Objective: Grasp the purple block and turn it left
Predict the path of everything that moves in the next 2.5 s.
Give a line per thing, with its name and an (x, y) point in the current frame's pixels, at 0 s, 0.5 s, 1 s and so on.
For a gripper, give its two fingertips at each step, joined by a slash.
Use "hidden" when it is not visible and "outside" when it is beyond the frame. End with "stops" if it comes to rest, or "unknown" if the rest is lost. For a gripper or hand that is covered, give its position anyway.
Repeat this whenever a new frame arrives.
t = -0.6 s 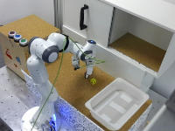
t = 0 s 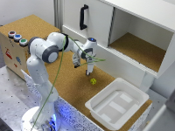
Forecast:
dark purple block: (88, 73) (87, 70) (86, 67) (86, 66) (86, 69) (84, 70)
gripper: (89, 71)/(89, 68) (89, 64)/(88, 62) (88, 62)/(85, 60) (89, 62)/(86, 62) (89, 65)/(85, 65) (86, 67)/(83, 68)

